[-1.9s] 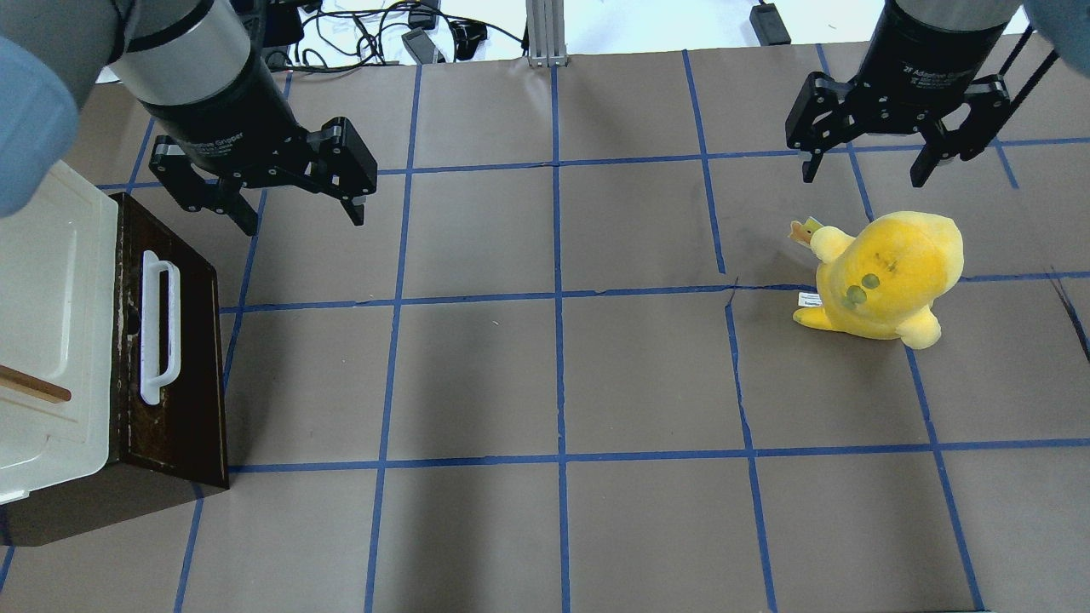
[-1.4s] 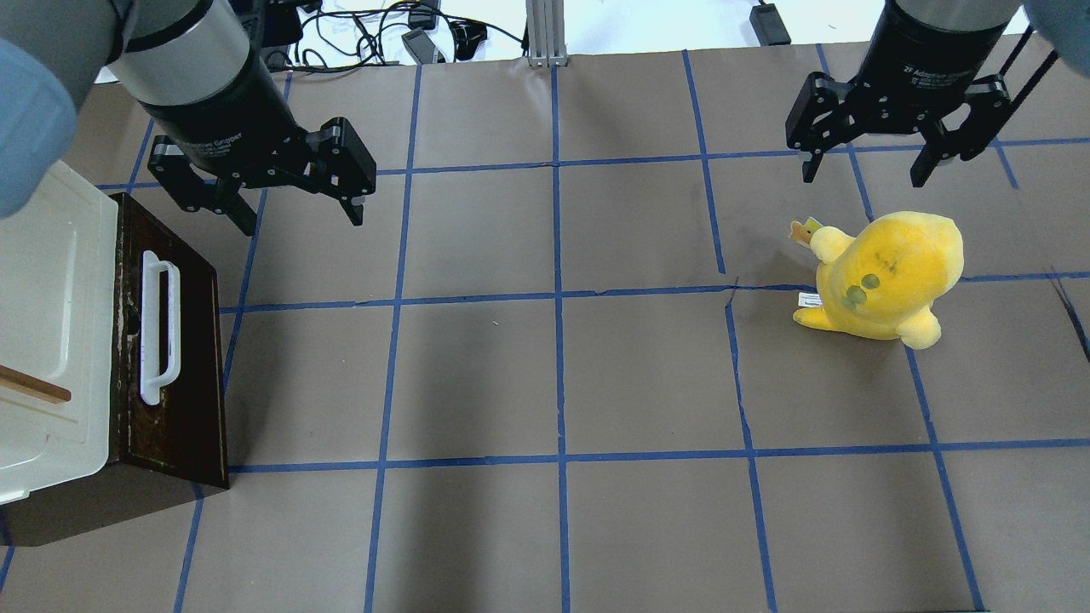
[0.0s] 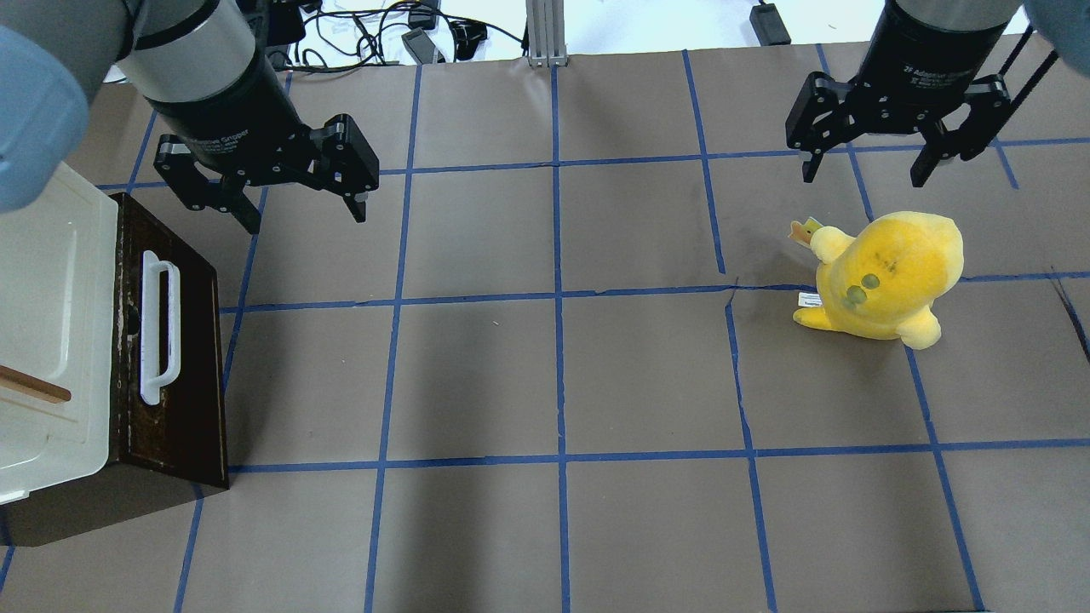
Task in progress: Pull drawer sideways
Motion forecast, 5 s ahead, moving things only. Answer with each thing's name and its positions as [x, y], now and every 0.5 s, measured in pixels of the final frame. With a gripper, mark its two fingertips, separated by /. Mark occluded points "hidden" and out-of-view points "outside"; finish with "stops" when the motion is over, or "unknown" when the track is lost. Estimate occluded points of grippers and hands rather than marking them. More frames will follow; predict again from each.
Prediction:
robot's left gripper: [263, 227]/[359, 215] [257, 229]/[353, 220] [258, 250]/[348, 252] [241, 294]/[323, 307] [211, 323]/[284, 345] [191, 320]/[251, 354] [186, 294]/[237, 335] [168, 293]/[218, 334] [148, 290]/[197, 333] [153, 306]/[176, 326] [157, 313]/[173, 326]

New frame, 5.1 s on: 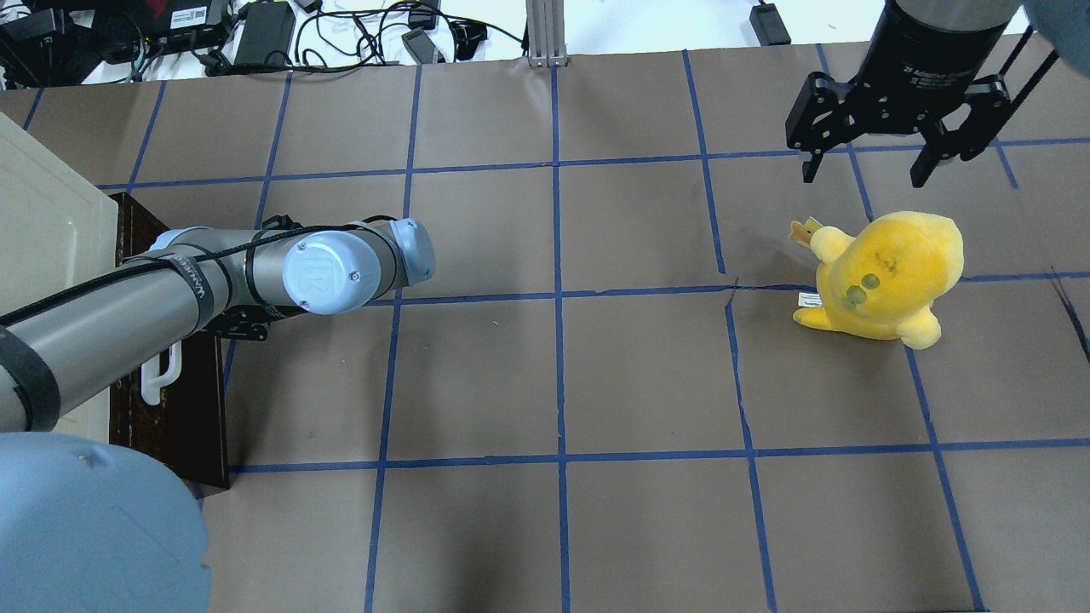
dark wooden drawer with white handle: [146, 332] [146, 332] [149, 331] [153, 330] [157, 330] [160, 330] [165, 329] [169, 329] [173, 328] [177, 327] [183, 326]
robot's left gripper: [158, 314]/[173, 326] [160, 313]/[172, 324] [162, 312]/[175, 323] [170, 310]/[182, 320] [178, 307]/[190, 318] [183, 305]/[195, 315] [192, 299]/[203, 310] [198, 298]/[209, 308] [207, 295]/[218, 305] [215, 291]/[225, 302] [226, 288]/[236, 300]

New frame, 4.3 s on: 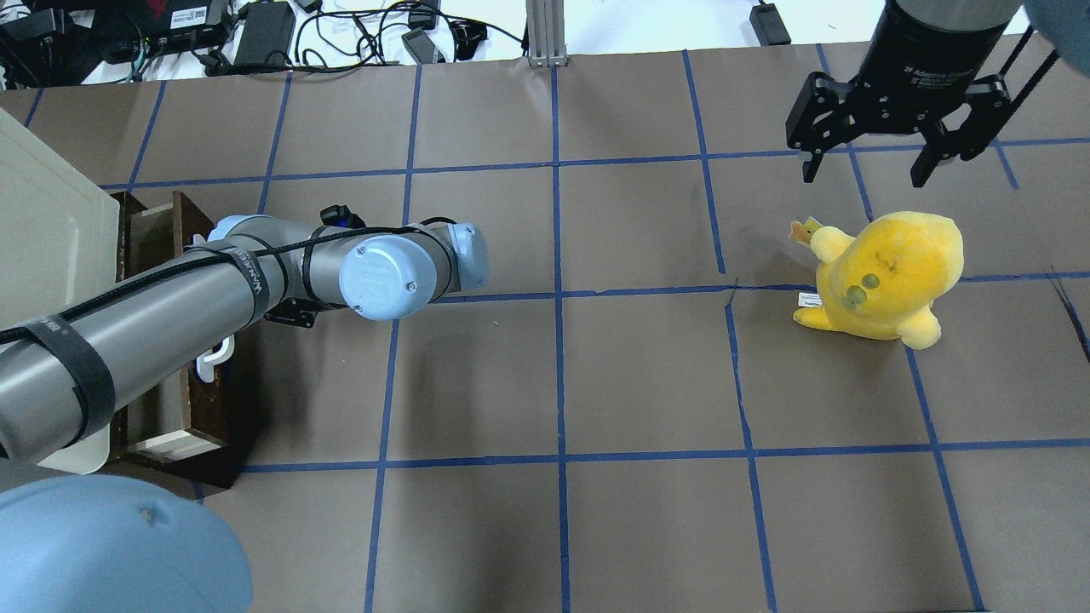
dark wooden drawer with white handle: [175, 327] [181, 326] [186, 326] [192, 325] stops
robot's left gripper: [212, 292]/[223, 303] [220, 290]/[231, 301] [234, 287]/[244, 298] [246, 286]/[255, 297] [255, 284]/[265, 295] [258, 283]/[267, 294] [251, 261]/[289, 303] [267, 239]/[327, 283] [306, 229]/[393, 248] [268, 214]/[363, 207] [220, 198]/[314, 187]

